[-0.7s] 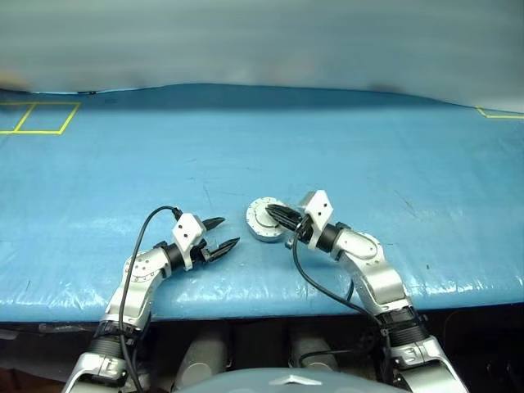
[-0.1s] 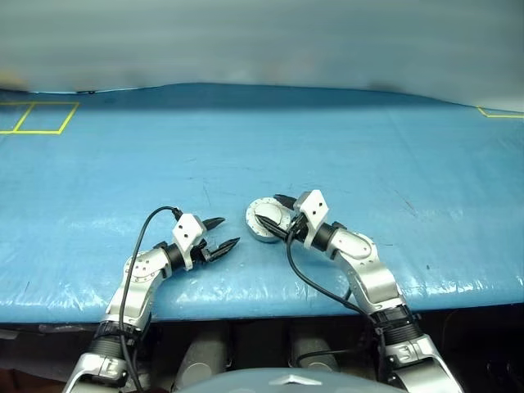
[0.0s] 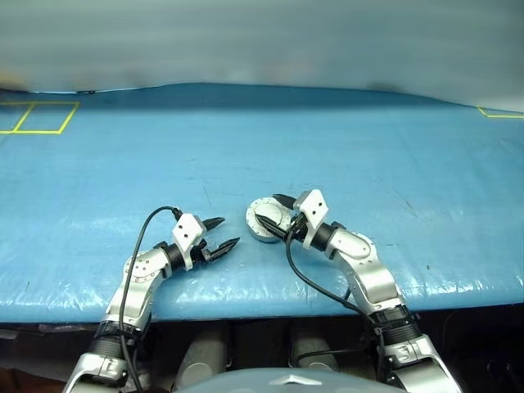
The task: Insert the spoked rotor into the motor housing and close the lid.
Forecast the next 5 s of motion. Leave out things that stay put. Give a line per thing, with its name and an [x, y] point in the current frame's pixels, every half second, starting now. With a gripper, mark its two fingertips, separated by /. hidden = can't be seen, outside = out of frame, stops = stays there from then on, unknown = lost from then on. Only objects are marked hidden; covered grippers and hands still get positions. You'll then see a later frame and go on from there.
round silver motor housing: [268, 219] [268, 219] [269, 219] [270, 220] [270, 220] [271, 220] [271, 220] [270, 220] [269, 218] [265, 206] [262, 193]
left gripper: [225, 219]/[240, 238] [239, 209]/[244, 215] [251, 208]/[252, 210] [256, 211]/[256, 213] [256, 212]/[257, 214] [256, 213]/[257, 215] [256, 213]/[256, 216] [254, 214]/[255, 216] [252, 213]/[254, 214] [253, 212]/[254, 207] [254, 211]/[254, 200]
right gripper: [255, 214]/[272, 195] [270, 206]/[276, 198] [280, 207]/[282, 205] [285, 213]/[287, 211] [289, 216]/[290, 216] [292, 220]/[293, 222] [286, 220]/[288, 223] [282, 215]/[284, 222] [282, 215]/[284, 223] [281, 204]/[282, 215] [280, 192]/[281, 206]

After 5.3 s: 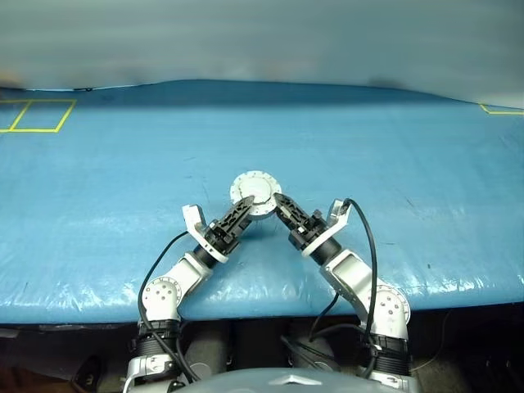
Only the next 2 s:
round silver motor housing: [256, 195] [244, 205] [220, 205] [164, 188] [164, 192]
left gripper: [253, 214]/[254, 196] [249, 210]/[251, 191] [224, 211]/[226, 192] [158, 189]/[159, 171] [127, 191]/[138, 170]
right gripper: [274, 193]/[275, 209] [263, 201]/[266, 214] [289, 170]/[291, 185] [307, 166]/[307, 181] [312, 167]/[312, 182]

